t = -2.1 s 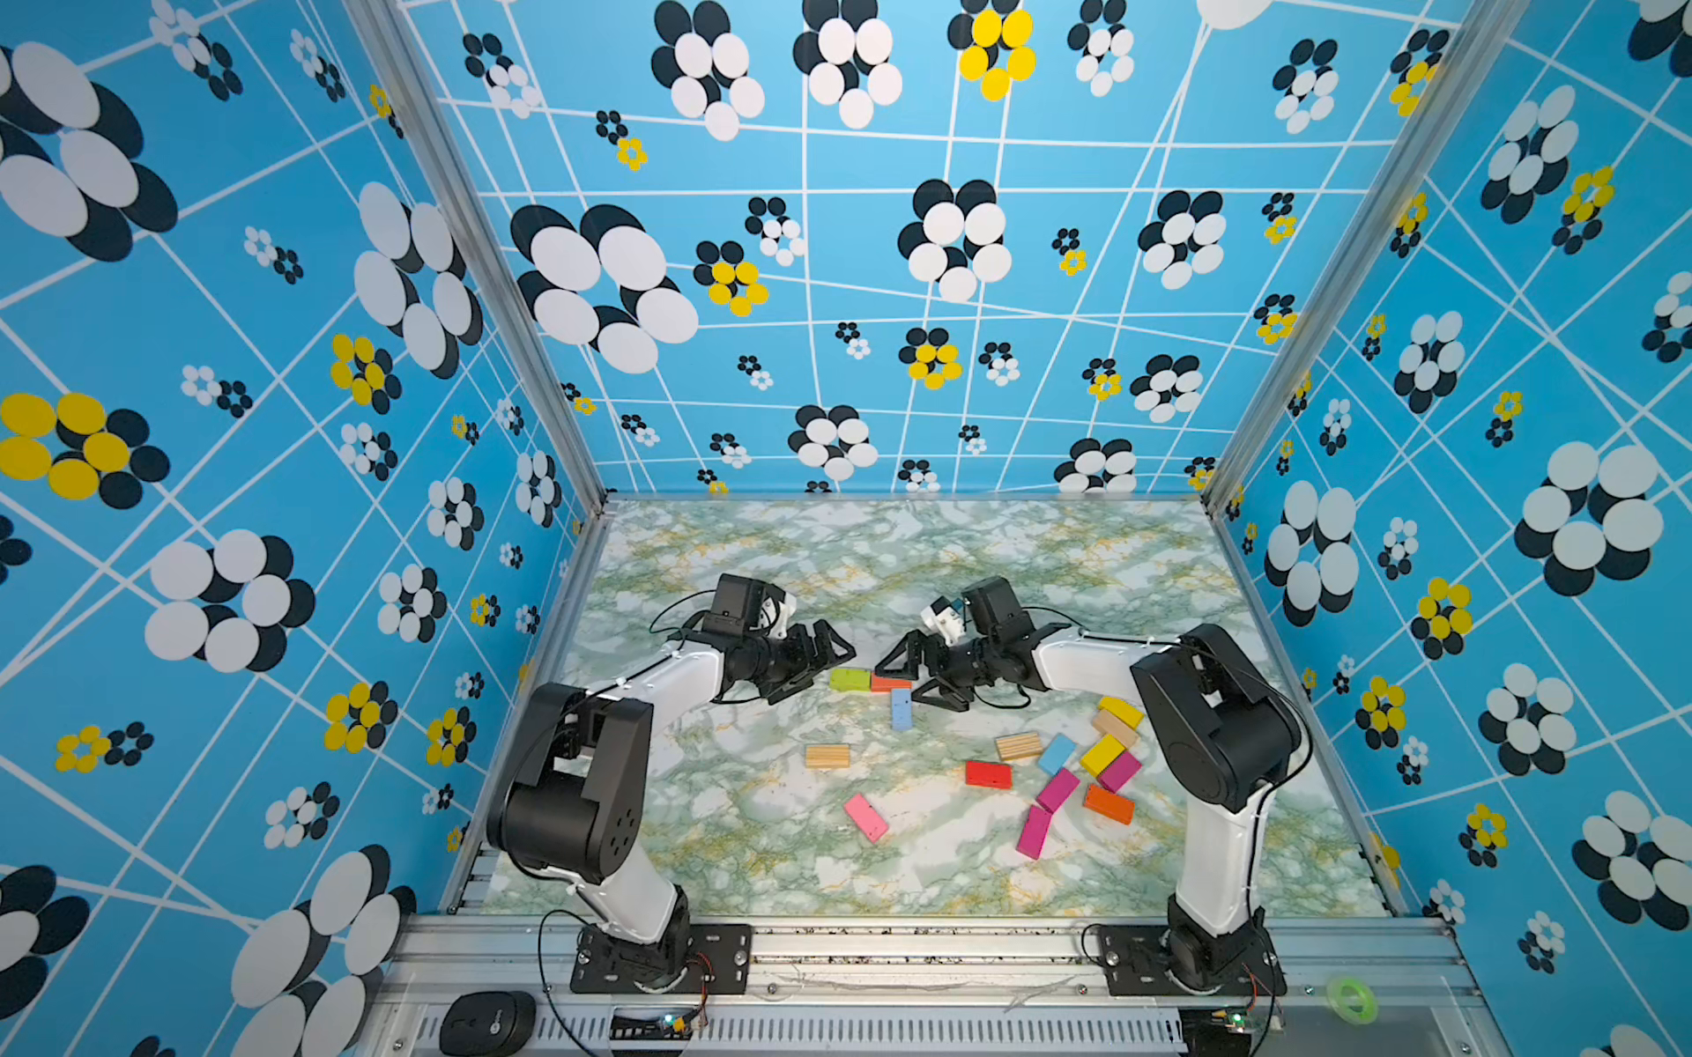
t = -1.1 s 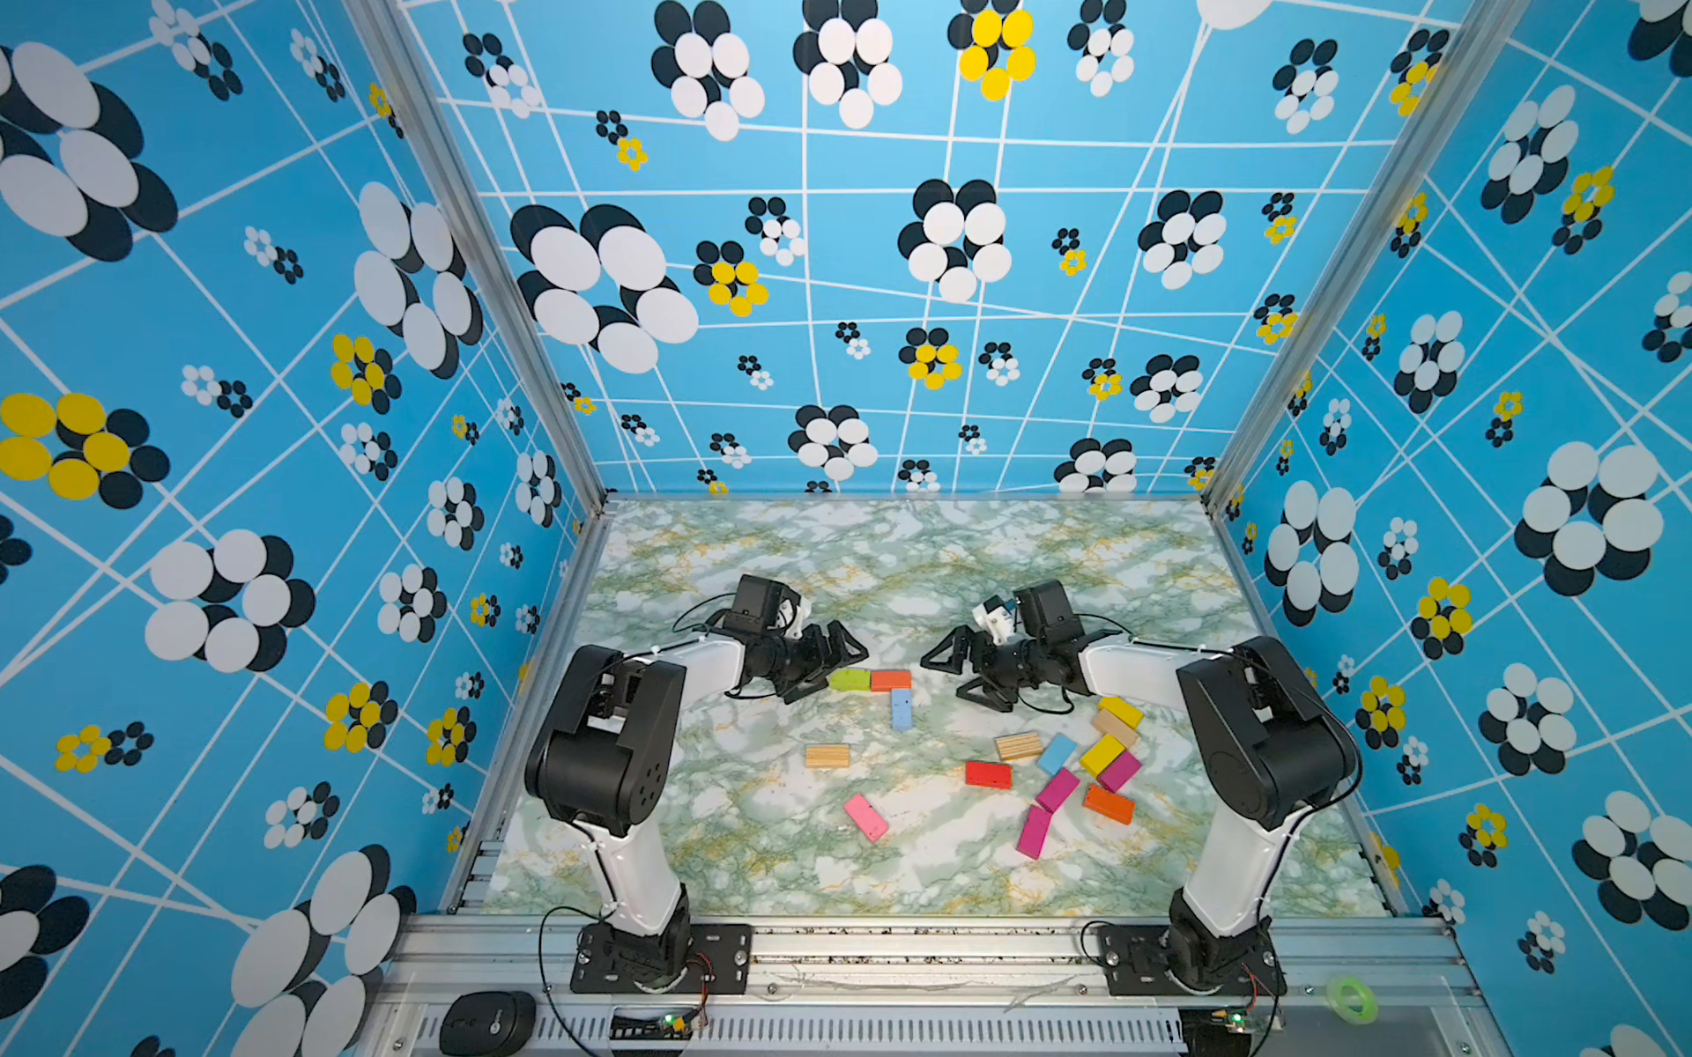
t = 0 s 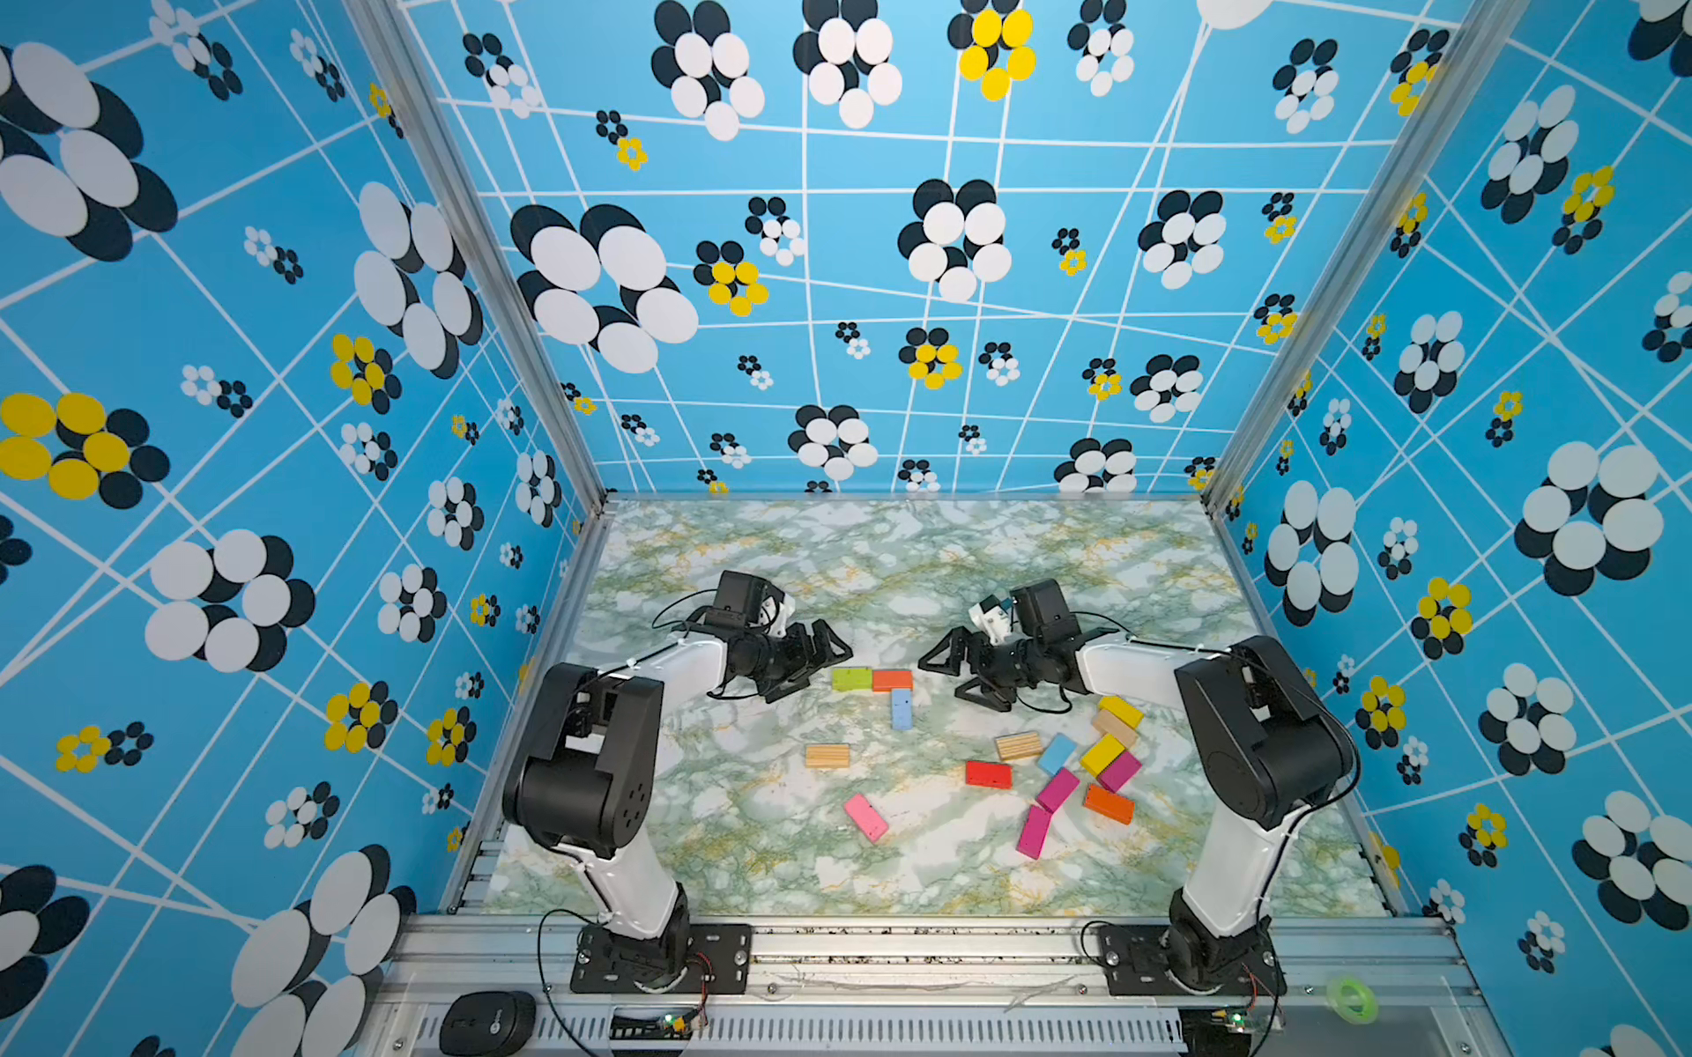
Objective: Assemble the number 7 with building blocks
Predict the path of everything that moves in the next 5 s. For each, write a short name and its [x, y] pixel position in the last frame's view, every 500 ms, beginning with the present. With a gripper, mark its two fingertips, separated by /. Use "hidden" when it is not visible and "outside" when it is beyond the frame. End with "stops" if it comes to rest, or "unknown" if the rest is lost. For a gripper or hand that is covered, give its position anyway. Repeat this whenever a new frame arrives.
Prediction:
robot's left gripper: [809, 681]/[851, 654] [791, 696]/[836, 671] [786, 705]/[832, 679] [784, 710]/[830, 684] [784, 720]/[831, 702] [814, 735]/[867, 738] [827, 744]/[875, 754] [812, 764]/[856, 779] [805, 771]/[834, 784] [815, 769]/[836, 776] [870, 770]/[892, 774]
robot's right gripper: [920, 664]/[955, 692] [892, 659]/[926, 684] [880, 659]/[914, 684] [877, 659]/[910, 684] [883, 657]/[916, 683] [940, 637]/[975, 665] [950, 640]/[985, 667] [952, 651]/[987, 678] [953, 648]/[987, 675] [980, 632]/[1016, 658] [1018, 627]/[1057, 653]

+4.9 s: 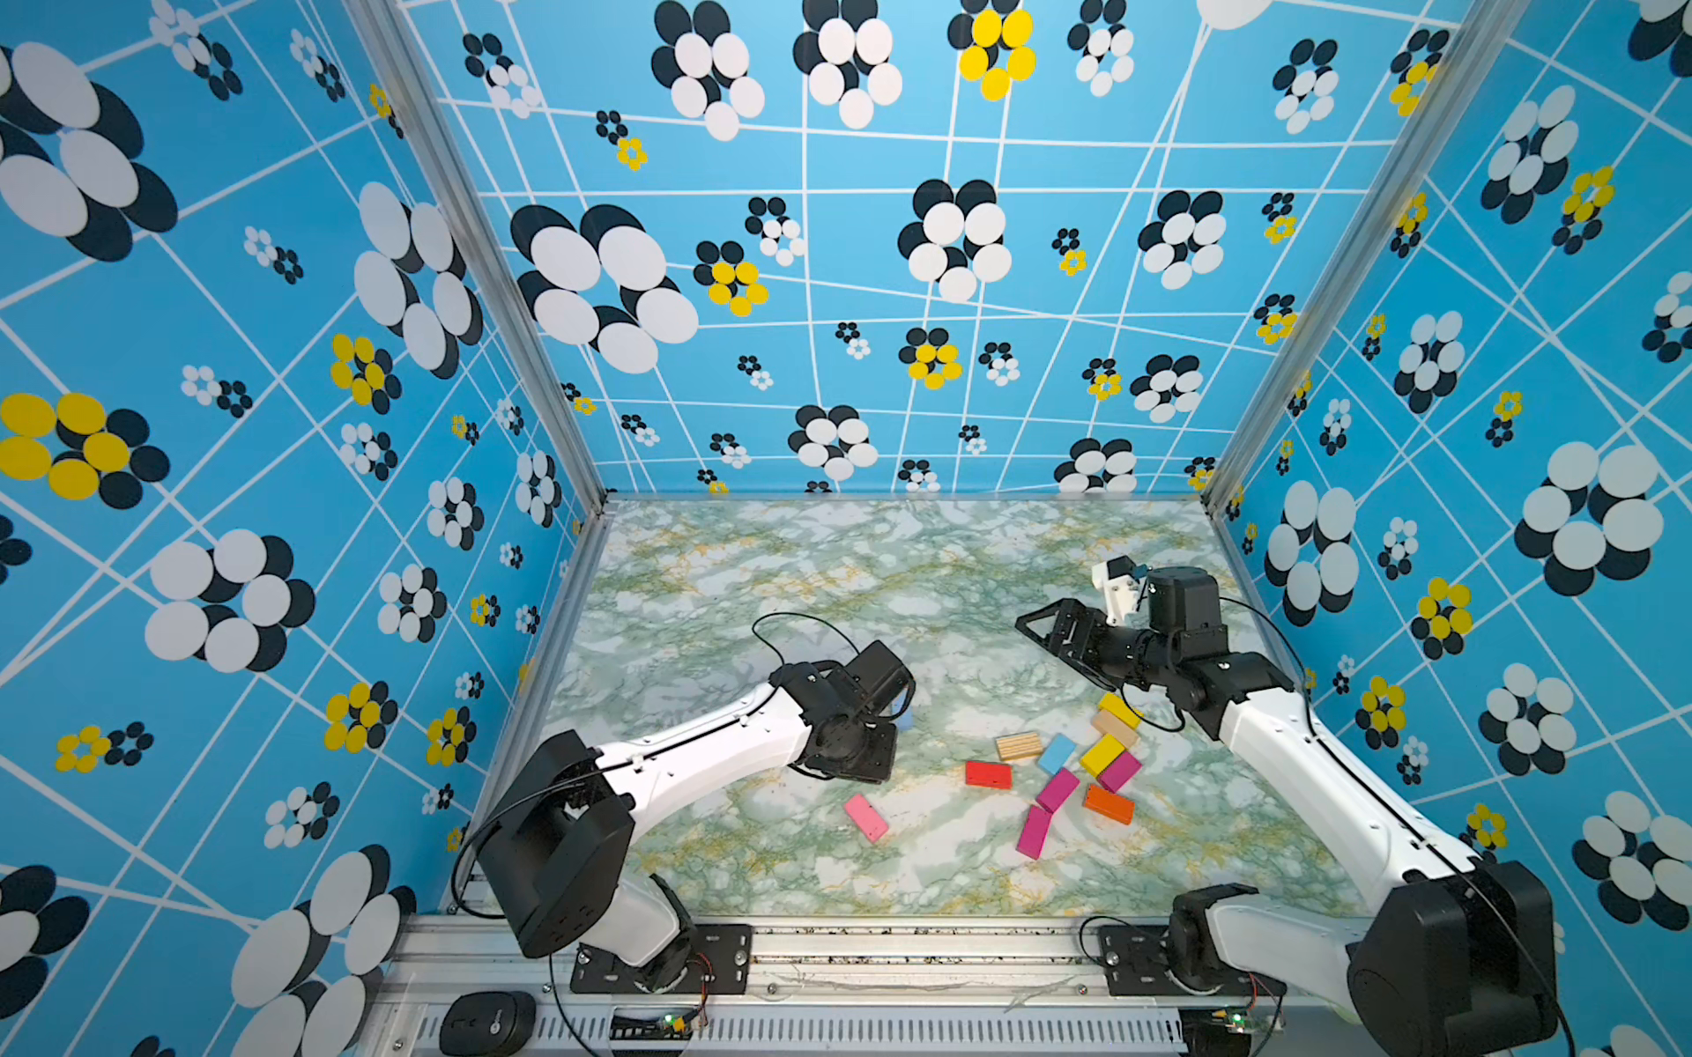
robot's left gripper: [859, 764]/[881, 768] [891, 781]/[913, 785] [897, 773]/[921, 776] [886, 755]/[932, 761] [745, 688]/[794, 677] [733, 703]/[776, 687] stops
robot's right gripper: [1018, 623]/[1057, 650] [1016, 637]/[1055, 662] [1015, 641]/[1054, 666] [1017, 667]/[1068, 689] [923, 733]/[988, 732] [893, 754]/[941, 756] [891, 773]/[934, 777] [892, 773]/[923, 776] [898, 773]/[917, 775] stops

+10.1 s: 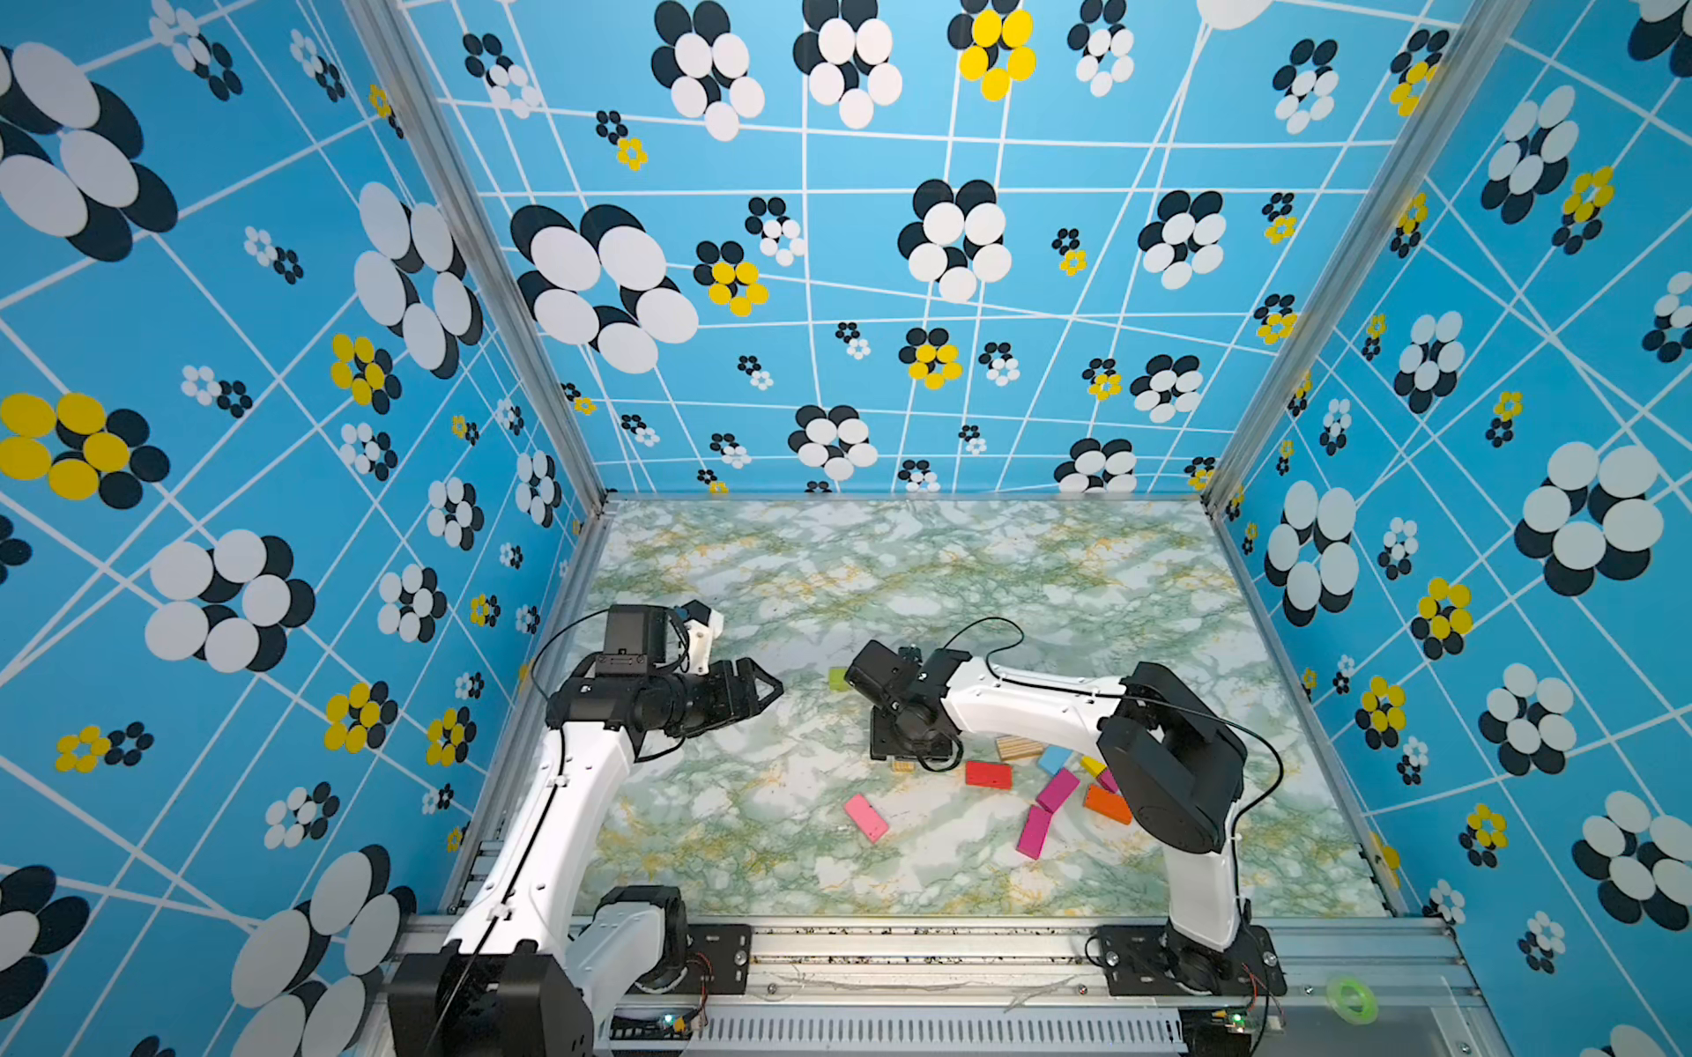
robot's right gripper: [881, 746]/[920, 748] [866, 750]/[923, 758] [840, 770]/[898, 779] [841, 771]/[897, 782] [843, 772]/[900, 784] [843, 769]/[900, 781] [842, 765]/[898, 778] [843, 763]/[898, 777] [842, 763]/[897, 776] [831, 816]/[886, 802] [849, 839]/[880, 820]

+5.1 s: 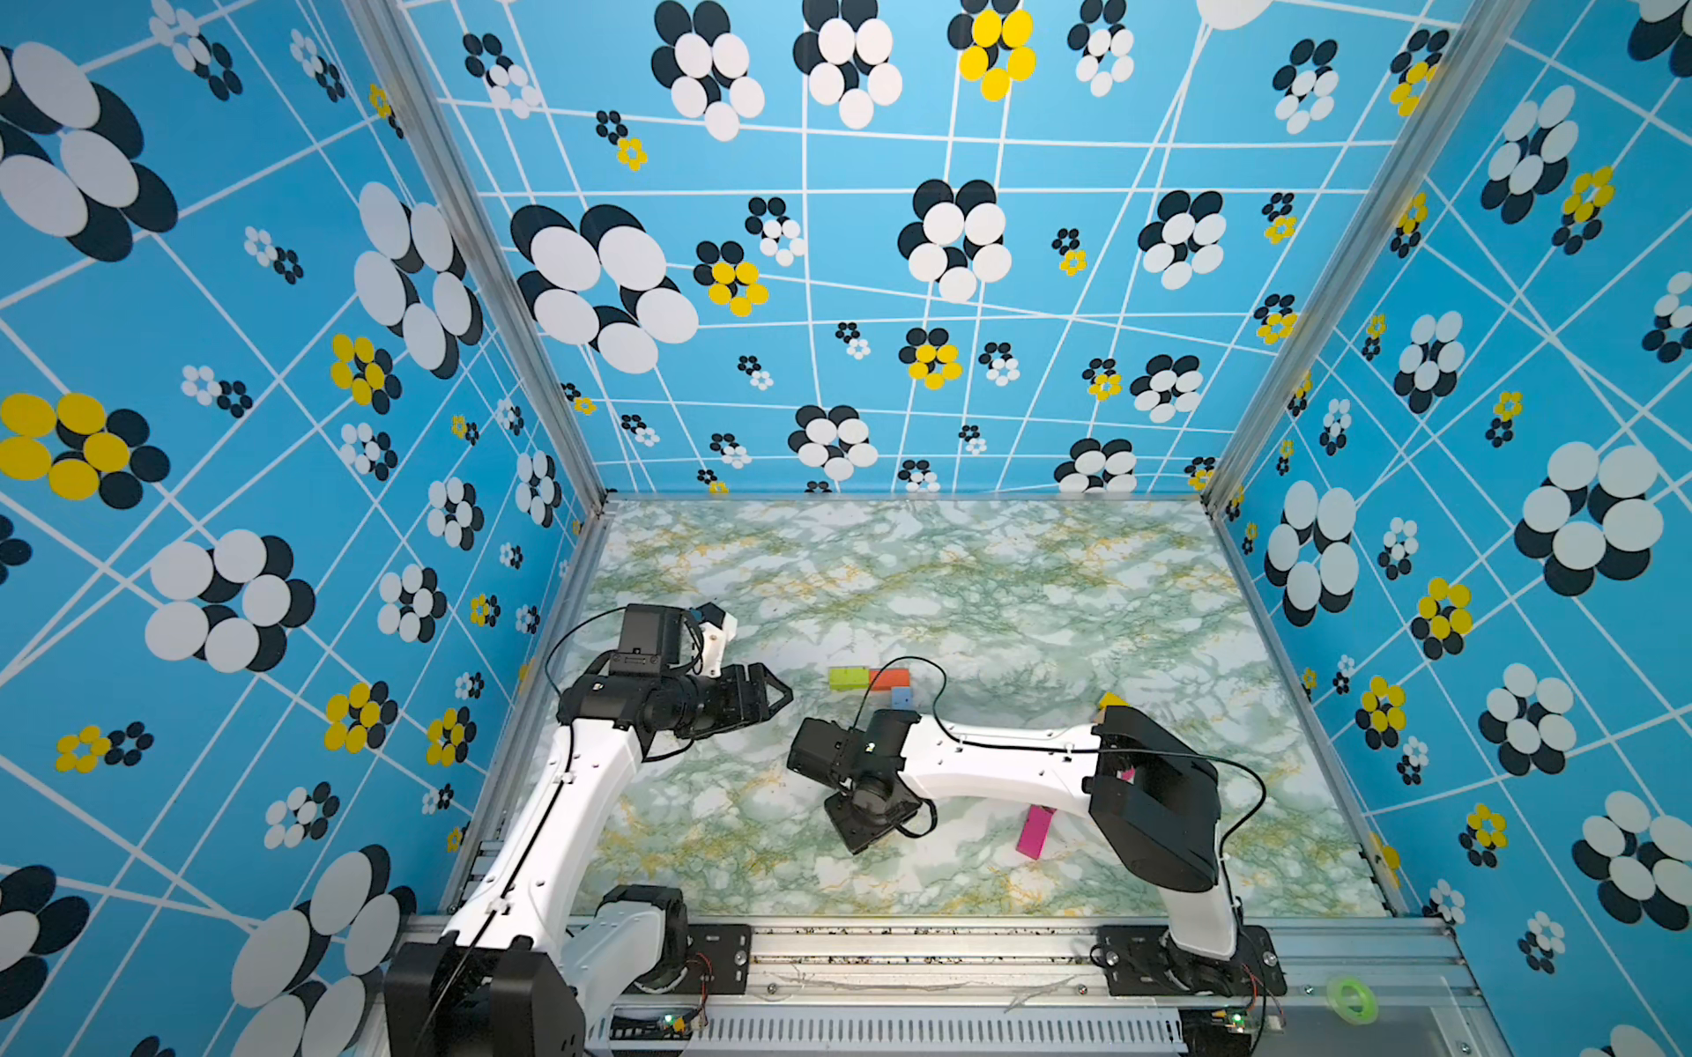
light pink block: hidden [867, 819] [867, 819] hidden [920, 798] [915, 806] [908, 803] stops
robot's right gripper: [851, 836]/[881, 817] [851, 824]/[875, 810] [854, 826]/[876, 812] [870, 820]/[888, 811] [908, 800]/[928, 798] [902, 806]/[921, 805] [897, 802]/[916, 802] [891, 797]/[910, 797] [892, 795]/[911, 795] [886, 793]/[915, 793] [876, 787]/[927, 788]

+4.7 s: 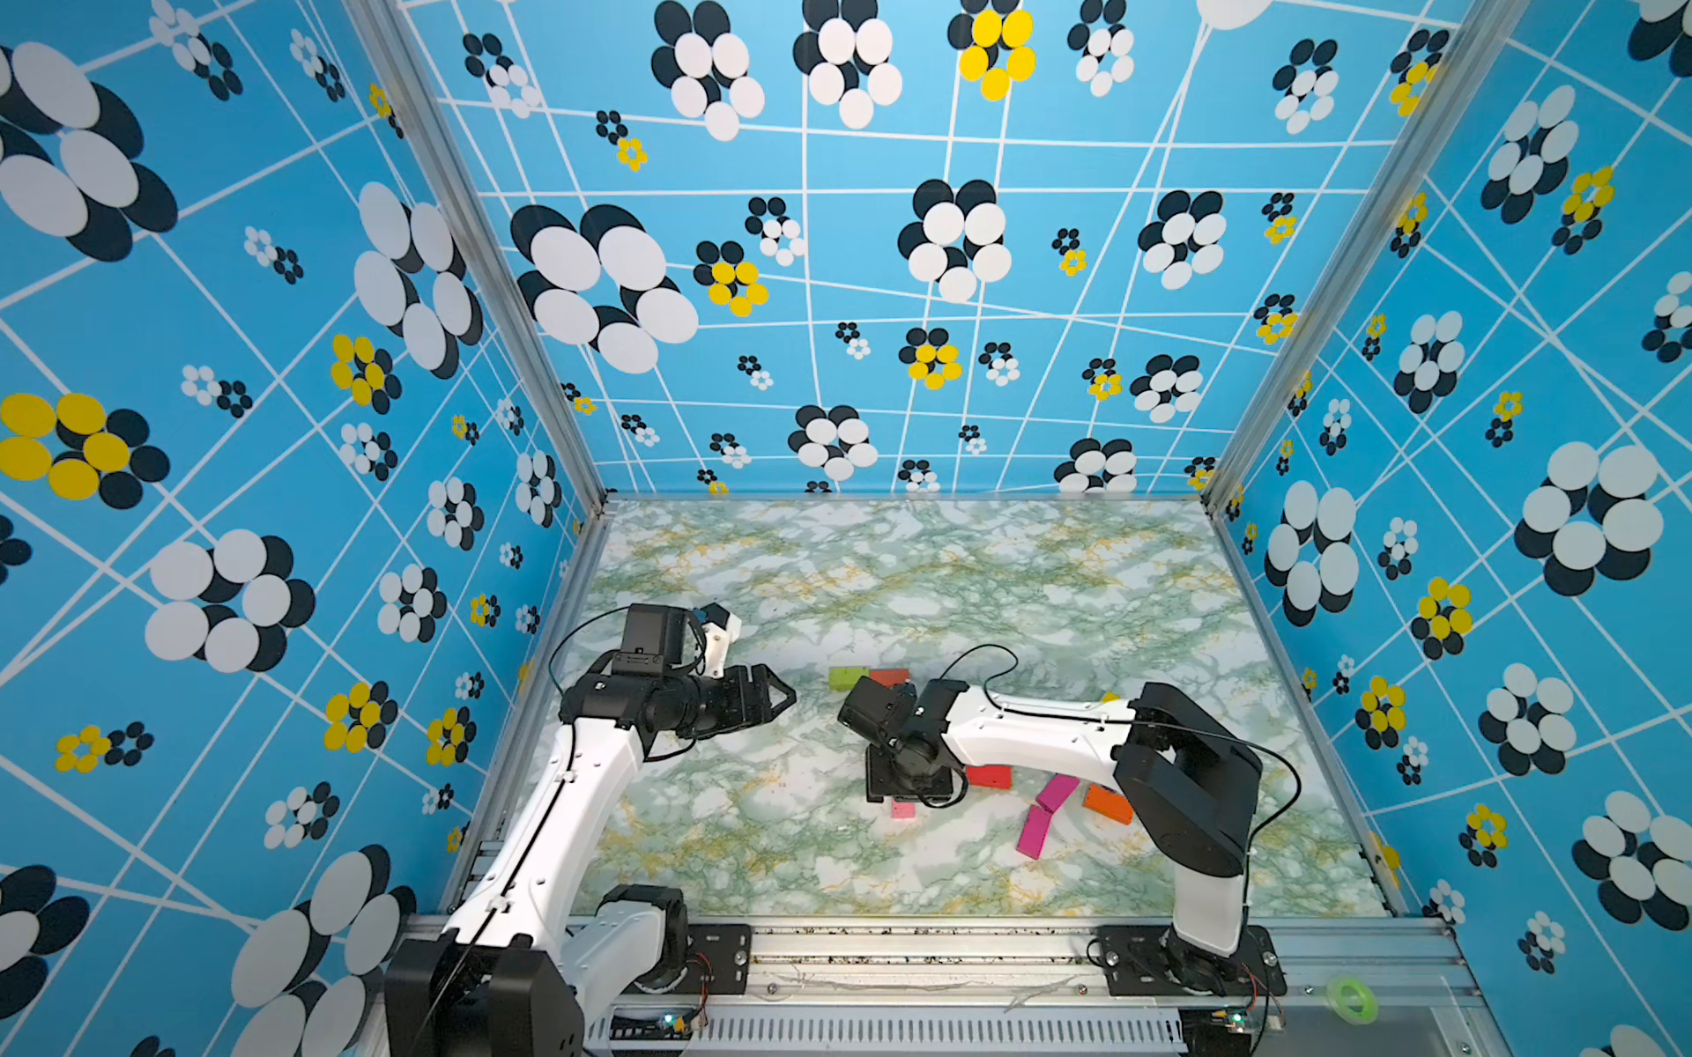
robot's right gripper: [877, 790]/[919, 791] [850, 789]/[911, 787] [830, 848]/[889, 837] [832, 853]/[891, 840] [833, 848]/[892, 837] [834, 842]/[893, 832] [833, 840]/[893, 831] [833, 836]/[892, 827] [831, 835]/[889, 825] [831, 798]/[889, 780] [989, 695]/[1055, 711]

